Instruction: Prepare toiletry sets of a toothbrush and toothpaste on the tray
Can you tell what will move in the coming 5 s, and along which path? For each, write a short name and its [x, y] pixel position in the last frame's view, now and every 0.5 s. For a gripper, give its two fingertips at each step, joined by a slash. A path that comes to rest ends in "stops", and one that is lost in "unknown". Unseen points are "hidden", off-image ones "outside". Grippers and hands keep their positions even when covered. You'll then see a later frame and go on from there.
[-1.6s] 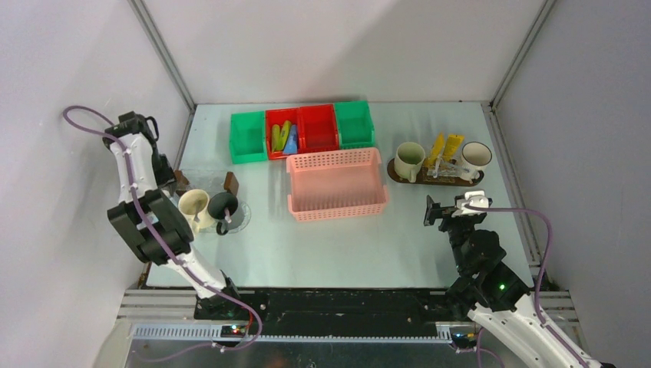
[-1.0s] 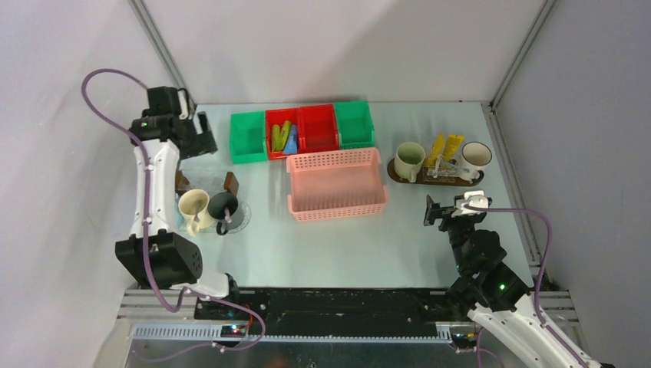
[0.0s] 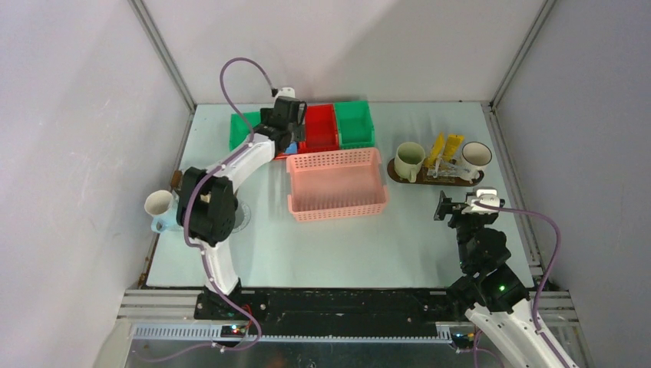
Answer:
lime green toothpaste tube: hidden hidden hidden hidden hidden [279, 121] [296, 141] [318, 169] [328, 182] [327, 183] [330, 176]
robot's left gripper: [273, 133]/[296, 132] [269, 145]/[285, 143] [270, 149]/[280, 147] [274, 147]/[279, 146] [277, 143]/[277, 143] [273, 134]/[273, 134] [282, 153]/[282, 153] [302, 183]/[302, 183] [313, 195]/[313, 195] [316, 198]/[317, 199] [300, 171]/[322, 185]
robot's right gripper: [442, 191]/[476, 191] [444, 191]/[477, 191] [445, 190]/[478, 192] [445, 190]/[479, 192] [443, 191]/[476, 191] [434, 190]/[466, 185] [395, 187]/[420, 168] [357, 198]/[370, 169] [334, 197]/[341, 173] [333, 185]/[334, 182] [336, 175]/[337, 173]

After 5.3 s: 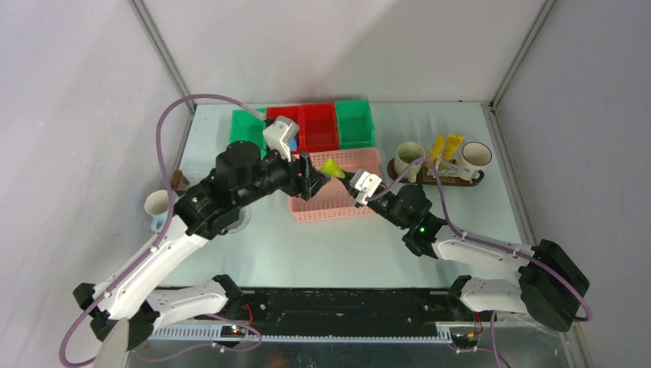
lime green toothpaste tube: [334, 170] [336, 167] [322, 161] [289, 152] [228, 157] [197, 168] hidden hidden hidden hidden hidden
robot's left gripper: [309, 166]/[330, 176] [322, 158]/[334, 163] [327, 159]/[327, 159] [282, 138]/[282, 138] [213, 136]/[213, 136] [174, 159]/[174, 159] [168, 158]/[168, 158] [167, 159]/[167, 159] [172, 164]/[172, 164] [176, 170]/[177, 170] [172, 175]/[181, 165]
robot's right gripper: [336, 172]/[338, 170] [335, 172]/[336, 170] [330, 178]/[342, 163] [343, 181]/[365, 156] [355, 199]/[379, 173] [361, 198]/[387, 175] [363, 195]/[390, 173] stops

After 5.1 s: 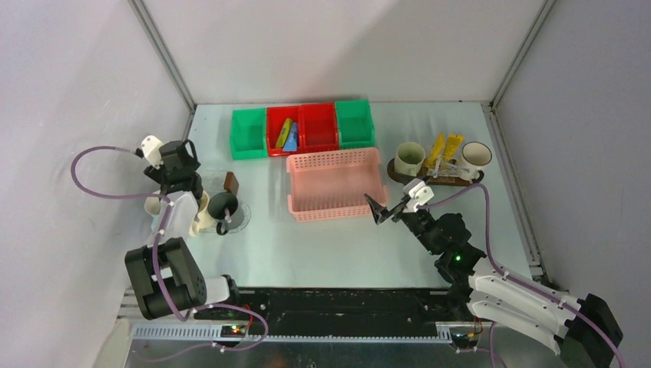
robot's left gripper: [169, 177]/[182, 162] [167, 150]/[191, 130] [228, 116]/[258, 111] [267, 115]/[288, 115] [276, 135]/[292, 136] [277, 139]/[288, 140] [277, 141]/[287, 139] [279, 144]/[295, 140] [276, 139]/[286, 137] [276, 141]/[285, 140] [278, 146]/[278, 146]
robot's right gripper: [365, 193]/[393, 172] [366, 193]/[394, 172] [367, 194]/[394, 173] [371, 197]/[398, 177] [369, 196]/[397, 176] [366, 197]/[394, 177] [366, 199]/[393, 179] [364, 201]/[391, 180] [364, 202]/[390, 182] stops

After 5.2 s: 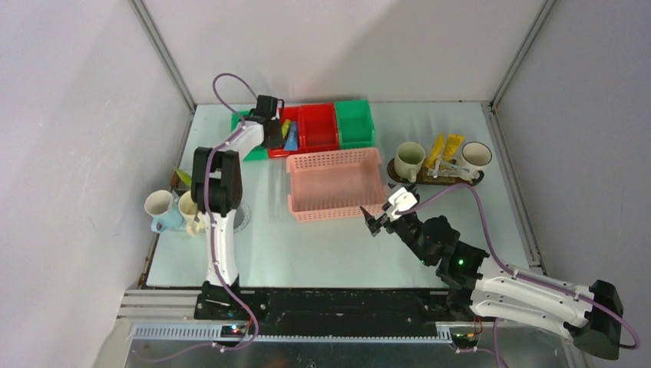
lime green toothpaste tube: [284, 132] [288, 135] [294, 137] [308, 160] [325, 188] [328, 201] [328, 204] [328, 204] [340, 179] [347, 161] [347, 162]
robot's left gripper: [278, 146]/[278, 146] [270, 127]/[270, 127] [277, 143]/[277, 143] [293, 183]/[293, 183] [304, 202]/[304, 202] [308, 204]/[308, 204] [310, 207]/[310, 207] [306, 183]/[319, 206] [291, 152]/[316, 176] [325, 145]/[341, 164] [339, 143]/[346, 157]
robot's right gripper: [361, 205]/[387, 184] [362, 203]/[389, 178] [360, 193]/[385, 164] [348, 203]/[360, 169] [344, 212]/[347, 179] [342, 215]/[341, 188] [340, 205]/[339, 198] [345, 209]/[345, 199] [348, 192]/[351, 183] [349, 179]/[352, 171] [348, 181]/[351, 172]

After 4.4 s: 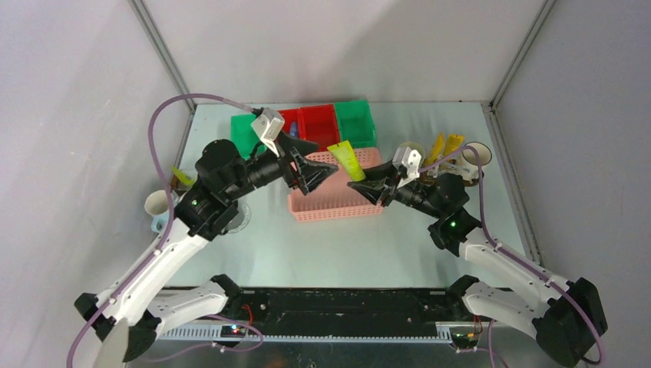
lime green toothpaste tube: [347, 161] [347, 162] [347, 163] [338, 164] [290, 163] [258, 162] hidden hidden hidden hidden hidden
robot's left gripper: [319, 146]/[337, 165] [339, 143]/[347, 158] [344, 147]/[348, 153] [342, 150]/[342, 150] [291, 143]/[291, 143] [229, 151]/[229, 151] [195, 155]/[195, 155] [180, 152]/[180, 152] stops
robot's right gripper: [348, 180]/[352, 172] [348, 180]/[351, 171] [344, 186]/[347, 177] [341, 189]/[345, 174] [345, 192]/[360, 159] [358, 186]/[377, 157] [362, 186]/[383, 159] [364, 185]/[387, 158] stops

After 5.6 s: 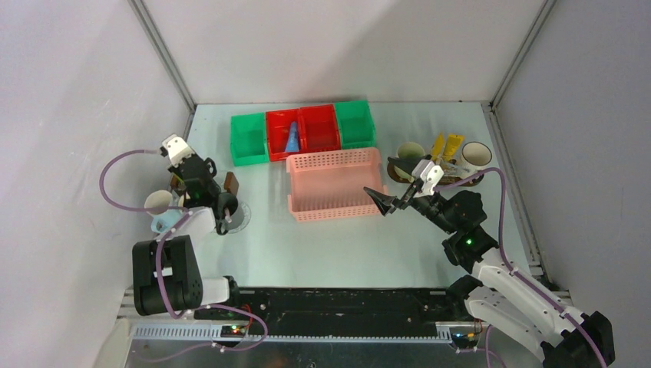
blue toothpaste tube: [292, 138] [292, 138] [292, 138] [292, 138] [292, 138] [292, 138] [291, 137] [290, 137] [286, 127] [282, 116] [293, 148]
robot's left gripper: [183, 156]/[183, 156] [186, 166]/[188, 164] [172, 172]/[192, 155] [166, 147]/[194, 129] [230, 129]/[259, 122] [270, 132]/[289, 129] [284, 140]/[297, 137] [288, 148]/[298, 145] [286, 137]/[290, 136] [282, 125]/[286, 124] [289, 163]/[293, 164]
robot's right gripper: [365, 185]/[388, 157] [365, 187]/[388, 159] [367, 186]/[391, 158] [371, 185]/[395, 157] [376, 186]/[402, 160] [381, 190]/[408, 165] [380, 191]/[406, 168] [381, 191]/[407, 169] [380, 191]/[405, 169] [375, 191]/[399, 165] [352, 191]/[369, 159]

